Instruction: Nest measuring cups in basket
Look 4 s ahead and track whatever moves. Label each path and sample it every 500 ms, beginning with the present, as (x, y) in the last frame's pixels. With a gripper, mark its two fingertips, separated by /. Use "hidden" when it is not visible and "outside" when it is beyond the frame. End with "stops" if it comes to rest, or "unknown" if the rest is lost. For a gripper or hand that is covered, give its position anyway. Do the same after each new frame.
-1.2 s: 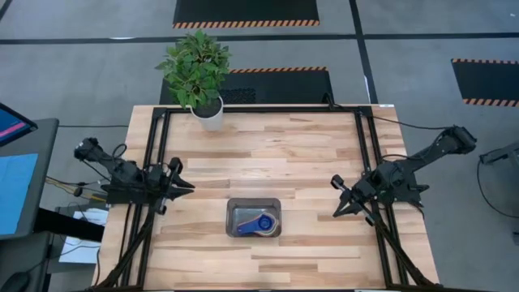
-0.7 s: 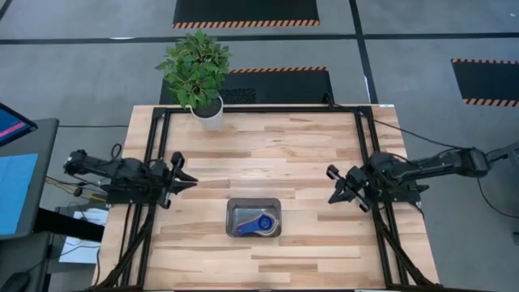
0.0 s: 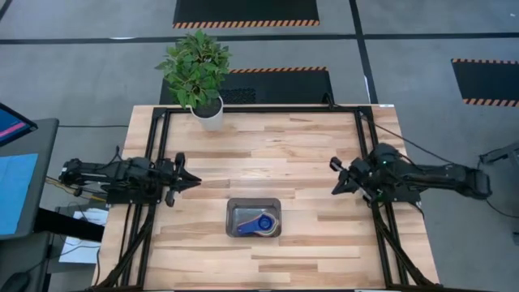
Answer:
robot's right gripper: (332, 194)/(331, 193) (340, 182)/(339, 181) (336, 183)/(335, 181) stops

